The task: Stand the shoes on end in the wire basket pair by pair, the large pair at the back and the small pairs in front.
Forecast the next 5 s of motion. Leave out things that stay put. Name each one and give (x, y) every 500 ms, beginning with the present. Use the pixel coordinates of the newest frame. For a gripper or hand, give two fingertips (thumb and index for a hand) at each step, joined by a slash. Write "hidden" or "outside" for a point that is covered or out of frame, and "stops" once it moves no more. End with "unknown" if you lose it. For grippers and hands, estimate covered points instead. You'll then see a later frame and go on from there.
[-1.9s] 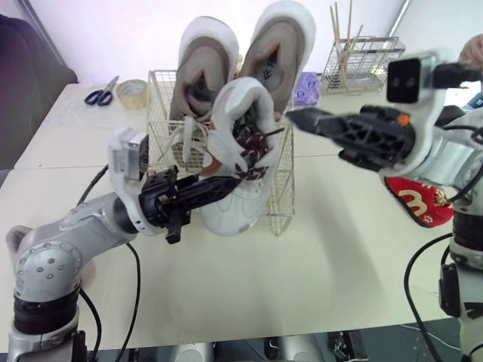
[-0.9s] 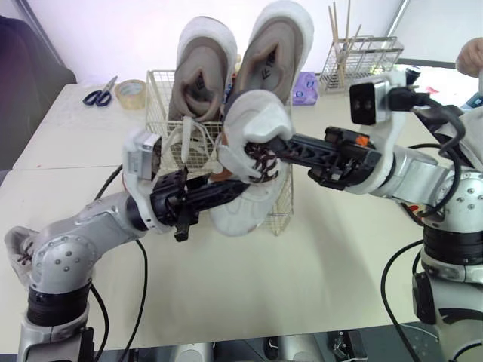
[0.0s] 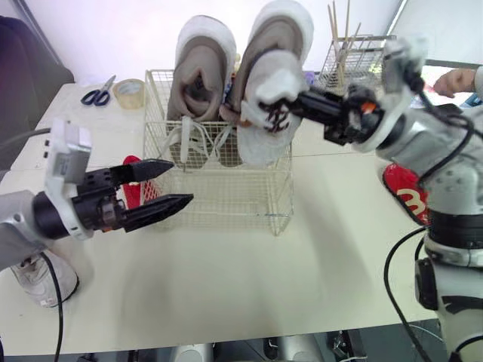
small white sneaker: (270, 109) (263, 128) (265, 136) (266, 144) (267, 148) (262, 149) (254, 151) (256, 150) (255, 150) (260, 150) (264, 151)
small white sneaker: (42, 267) (42, 267) (42, 267) (42, 267) (43, 267) (37, 274) (26, 284) (27, 283) (26, 285) (40, 272) (48, 262)
small red shoe: (415, 195) hidden hidden hidden (417, 195) (413, 193) (405, 188) (405, 188) (404, 187) (415, 192) (422, 196)
small red shoe: (141, 190) (140, 190) (141, 190) (141, 190) (142, 190) (136, 193) (127, 197) (129, 196) (128, 197) (137, 195) (145, 194)
left gripper: (194, 197)/(174, 164) (187, 192)/(168, 162) (185, 191)/(167, 163) (184, 189)/(166, 163) (181, 189)/(164, 165) (137, 172)/(114, 156) (74, 147)/(44, 141) outside outside (39, 265)/(27, 256) (42, 264)/(30, 256)
right gripper: (278, 101)/(285, 94) (276, 124)/(283, 112) (276, 140)/(284, 120) (276, 155)/(285, 129) (292, 158)/(298, 132) (309, 119)/(308, 79) (323, 113)/(292, 51) (352, 210)/(280, 152) (302, 223)/(260, 172) (312, 232)/(271, 178) (315, 233)/(276, 177)
human hand: (450, 96)/(435, 92) (423, 121)/(411, 115) (424, 123)/(413, 117) (426, 125)/(414, 119) (427, 127)/(415, 121) outside (414, 118)/(405, 110) outside outside outside outside

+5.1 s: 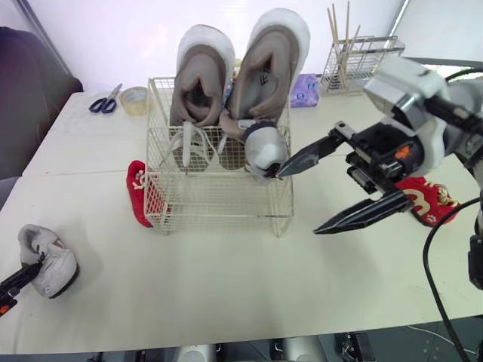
small white sneaker: (265, 151) (260, 151) (259, 152) (263, 151) (266, 147) (270, 143) (270, 145) (269, 148) (269, 152) (272, 152) (274, 152)
small white sneaker: (48, 261) (58, 197) (149, 50) (165, 94) (181, 98) (196, 103) (201, 116) (204, 131) (207, 146) (211, 145) (213, 145)
small red shoe: (423, 196) (410, 193) (409, 192) (411, 194) (414, 195) (417, 197) (418, 197) (418, 196) (418, 196) (422, 198) (425, 199)
small red shoe: (146, 194) (135, 196) (134, 197) (137, 195) (141, 194) (146, 192) stops
left gripper: (42, 263)/(31, 256) (44, 195)/(34, 186) (130, 36)/(117, 32) (152, 100)/(138, 92) (168, 106)/(155, 97) (183, 111)/(172, 102) (187, 129)/(171, 116) (188, 149)/(166, 131) (189, 170)/(162, 147) (206, 193)/(182, 163) (226, 220)/(208, 182)
right gripper: (313, 232)/(275, 176) (317, 181)/(294, 130) (312, 131)/(308, 86) (321, 124)/(321, 88) (316, 143)/(318, 108) (311, 162)/(315, 127) (310, 166)/(315, 132) (310, 167)/(315, 132) (310, 167)/(315, 133) (337, 175)/(350, 145) (371, 187)/(392, 163)
human hand: outside outside outside outside outside (471, 78)/(463, 68) (456, 91)/(447, 81) (437, 107)/(427, 97) (419, 123)/(408, 114) (426, 126)/(413, 117) (430, 128)/(417, 119)

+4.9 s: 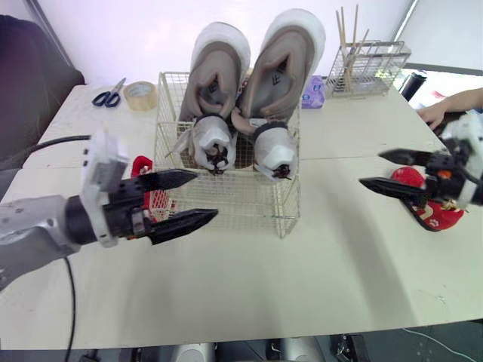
small white sneaker: (275, 152) (272, 152) (269, 152) (267, 152) (265, 151) (259, 150) (258, 150) (259, 149) (260, 149) stops
small white sneaker: (214, 145) (211, 146) (208, 146) (206, 146) (204, 146) (195, 146) (193, 147) (195, 145) (196, 144) stops
small red shoe: (426, 199) (422, 198) (418, 195) (414, 192) (409, 188) (443, 43) (345, 106) (287, 186) (280, 197) (272, 209) (260, 194)
small red shoe: (149, 191) (148, 192) (146, 193) (144, 193) (143, 194) hidden (136, 196) (136, 194) stops
left gripper: (219, 211)/(198, 175) (254, 257)/(244, 208) (267, 276)/(258, 223) (264, 277)/(250, 226) (259, 273)/(244, 225) (224, 217)/(214, 178) (192, 197)/(186, 163) (210, 224)/(205, 187) (226, 226)/(219, 197) (241, 228)/(232, 206) (245, 212)/(234, 199)
right gripper: (358, 180)/(378, 155) (421, 212)/(447, 196) (433, 218)/(460, 206) (411, 207)/(436, 194) (397, 201)/(420, 187) outside (374, 127)/(362, 82) (327, 174)/(284, 139) (323, 177)/(277, 135) (318, 180)/(270, 131) (308, 173)/(268, 127)
human hand: (431, 128)/(417, 119) (427, 128)/(414, 118) (424, 127)/(410, 117) (421, 126)/(408, 115) (419, 125)/(406, 113) (421, 118)/(408, 106) outside outside outside outside outside

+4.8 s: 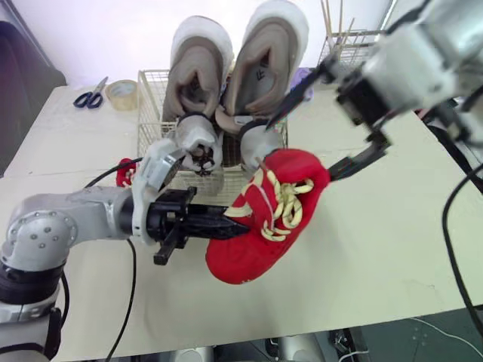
small red shoe: (267, 216) (248, 162) (235, 121) (245, 130) (252, 135) (265, 124) (273, 118) (258, 155) (245, 181) (233, 190) (231, 192)
left gripper: (251, 228)/(241, 212) (237, 188)/(224, 179) (228, 157)/(213, 153) (237, 162)/(222, 157) (242, 164)/(227, 159) (219, 187)/(208, 174) (197, 209)/(190, 188) (198, 210)/(191, 189) (199, 211)/(192, 190) (200, 211)/(192, 190) (195, 206)/(187, 188)
right gripper: (315, 182)/(266, 128) (297, 159)/(271, 125) (281, 141)/(274, 121) (269, 142)/(273, 118) (261, 145)/(277, 126) (271, 133)/(287, 120) (281, 132)/(293, 118) (272, 170)/(278, 148) (263, 197)/(266, 166) (254, 207)/(261, 166) (268, 225)/(272, 180)

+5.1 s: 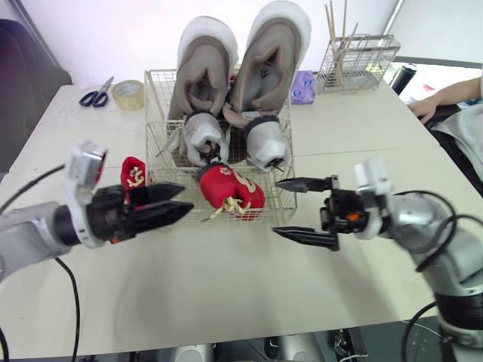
small red shoe: (140, 192) (135, 193) (141, 190) (147, 188) (152, 185) (137, 181) (127, 174) (137, 151) (152, 138) (164, 159) (173, 156)
left gripper: (194, 205)/(186, 188) (71, 161)/(41, 158) (99, 167)/(78, 163) (128, 172)/(115, 168) (156, 177)/(152, 173) (137, 176)/(129, 173) (122, 170)/(112, 168) (128, 146)/(114, 143) (140, 133)/(123, 129) (153, 157)/(138, 151) (161, 157)/(147, 149)
right gripper: (272, 229)/(275, 184) (346, 167)/(322, 117) (332, 166)/(317, 116) (318, 165)/(312, 114) (305, 164)/(306, 113) (314, 159)/(313, 106) (320, 156)/(317, 101) (316, 154)/(311, 102) (314, 154)/(308, 103) (313, 151)/(309, 100) (311, 149)/(307, 98)

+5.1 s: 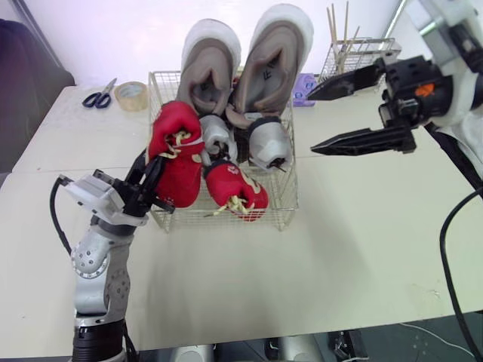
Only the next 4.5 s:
small red shoe: (175, 155) (173, 159) (172, 162) (172, 162) (173, 170) (174, 177) (173, 180) (161, 173) (173, 186) (167, 188)
left gripper: (163, 155)/(149, 148) (160, 163)/(147, 154) (160, 168)/(146, 157) (161, 171)/(146, 159) (169, 183)/(143, 163) (178, 194)/(139, 167) (175, 196)/(134, 162) (160, 192)/(124, 150) (169, 205)/(143, 162) (152, 212)/(125, 170)
right gripper: (310, 149)/(306, 98) (306, 147)/(302, 96) (305, 146)/(300, 95) (306, 145)/(300, 93) (305, 143)/(298, 91) (304, 141)/(297, 89) (302, 142)/(294, 90) (299, 146)/(294, 98) (300, 162)/(295, 115) (304, 187)/(295, 139)

